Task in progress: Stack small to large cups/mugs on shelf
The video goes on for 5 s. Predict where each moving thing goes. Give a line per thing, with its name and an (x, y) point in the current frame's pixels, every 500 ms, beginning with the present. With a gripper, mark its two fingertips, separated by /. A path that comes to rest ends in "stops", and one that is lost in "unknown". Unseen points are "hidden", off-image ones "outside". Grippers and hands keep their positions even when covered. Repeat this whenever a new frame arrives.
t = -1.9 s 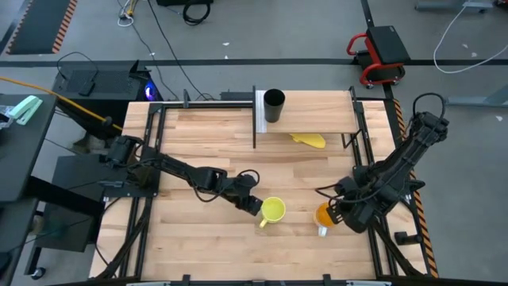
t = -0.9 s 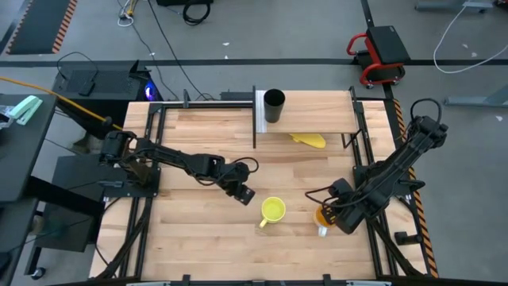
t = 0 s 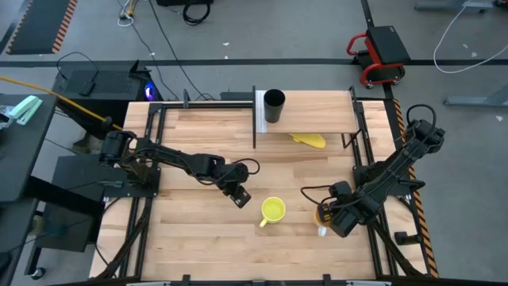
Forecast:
white mug with orange interior: (324, 218) (318, 209) (316, 198) (316, 164) (321, 125) (320, 104) (315, 101) (309, 107) stops
robot's left gripper: (244, 197)/(244, 198) (244, 197)/(244, 197) (244, 196)/(244, 196) (245, 192)/(245, 192) (246, 192)/(246, 192) (247, 188)/(247, 188) stops
robot's right gripper: (334, 211)/(338, 210) (331, 205)/(331, 205) (328, 194)/(328, 193) (328, 158)/(329, 158) (331, 121)/(332, 120) (324, 92)/(325, 91) (322, 93)/(323, 92) (315, 98)/(315, 98) stops

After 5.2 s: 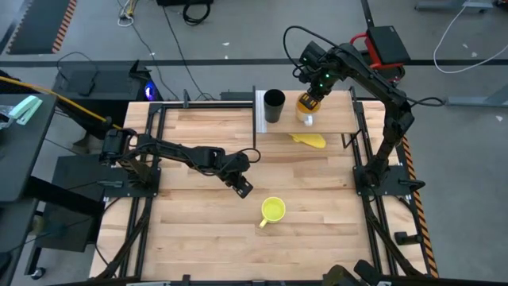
yellow mug: (273, 211) (273, 211) (273, 211) (273, 211) (273, 211) (273, 211) (275, 210) (285, 208) (292, 205) stops
robot's left gripper: (246, 187)/(247, 187) (246, 188)/(247, 188) (246, 189)/(247, 189) (246, 189)/(247, 189) (235, 209)/(236, 210) (243, 214)/(244, 215) (256, 219)/(257, 219) (278, 216)/(278, 216) (284, 215)/(285, 215) (280, 212)/(281, 213) (276, 211)/(276, 211)
robot's right gripper: (312, 100)/(314, 98) (313, 99)/(316, 96) (314, 94)/(319, 90) (336, 81)/(341, 78) (353, 127)/(356, 125) (317, 184)/(320, 181) (314, 193)/(317, 190) (306, 201)/(310, 197) (307, 201)/(311, 197) (308, 193)/(311, 189) (301, 197)/(304, 192)

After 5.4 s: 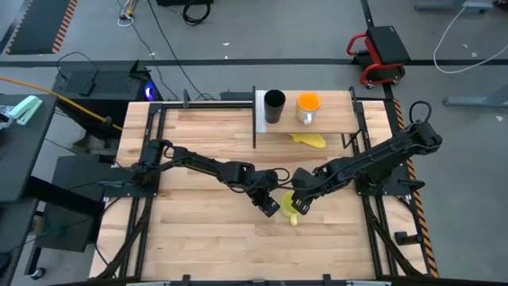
yellow mug: (292, 205) (294, 205) (296, 205) (308, 191) (329, 145) (338, 123) (342, 113) (339, 113) (336, 113) stops
robot's left gripper: (272, 210)/(273, 211) (265, 209)/(266, 210) (255, 206)/(256, 206) (255, 206)/(255, 206) (254, 206)/(254, 206) (254, 204)/(255, 204) (255, 202)/(255, 202) stops
robot's right gripper: (298, 199)/(301, 194) (300, 196)/(303, 193) (303, 195)/(303, 195) (314, 181)/(314, 181) (341, 138)/(341, 138) (348, 110)/(348, 110) (351, 104)/(351, 104) (346, 104)/(346, 104) stops

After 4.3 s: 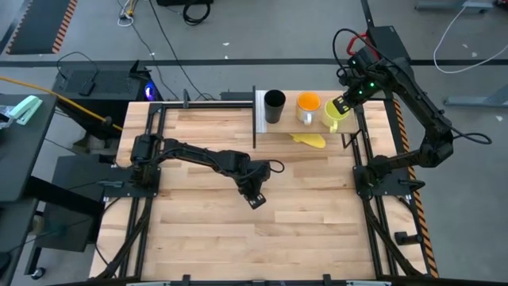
robot's left gripper: (255, 199)/(256, 200) (255, 200)/(255, 200) (255, 200)/(255, 200) (255, 200)/(255, 200) (255, 200)/(256, 200) (264, 196)/(265, 196) (288, 175)/(288, 175) (294, 162)/(295, 162) stops
robot's right gripper: (343, 105)/(343, 105) (343, 106)/(343, 106) (342, 103)/(343, 103) (342, 103)/(344, 103) (341, 100)/(345, 99) (353, 110)/(357, 109) (375, 122)/(377, 121) (360, 130)/(360, 130) (332, 129)/(332, 129) (323, 121)/(323, 121) (326, 120)/(326, 120)

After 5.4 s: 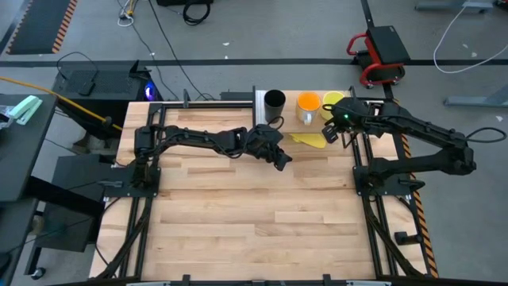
robot's left gripper: (292, 159)/(292, 159) (292, 160)/(292, 160) (292, 160)/(292, 160) (292, 162)/(292, 162) (291, 166)/(292, 166) (291, 168)/(291, 168) (291, 168)/(291, 168) (291, 168)/(291, 168) (290, 169)/(290, 169) (290, 169)/(290, 170) (290, 162)/(290, 162)
robot's right gripper: (332, 120)/(332, 120) (334, 119)/(334, 119) (340, 107)/(340, 107) (328, 105)/(328, 105) (320, 108)/(320, 108) (327, 106)/(327, 106) (326, 106)/(326, 106) (321, 105)/(321, 105) (319, 105)/(319, 105) (331, 105)/(331, 105) (345, 116)/(346, 116)

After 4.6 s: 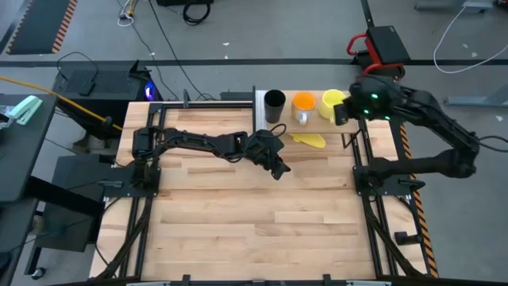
robot's left gripper: (290, 169)/(290, 170) (288, 157)/(288, 157) (261, 129)/(261, 130) (258, 124)/(258, 125) (230, 99)/(231, 101) (200, 97)/(201, 98) (163, 106)/(164, 106) (146, 112)/(146, 113) (151, 115)/(151, 115) (170, 119)/(171, 120) (171, 120)/(171, 121)
robot's right gripper: (333, 107)/(333, 107) (347, 117)/(348, 117) (355, 129)/(355, 129) (353, 104)/(353, 103) (381, 109)/(380, 108) (393, 117)/(392, 116) (391, 117)/(390, 116) (419, 113)/(418, 112) (410, 114)/(409, 113) (385, 123)/(383, 122) (374, 132)/(373, 131)

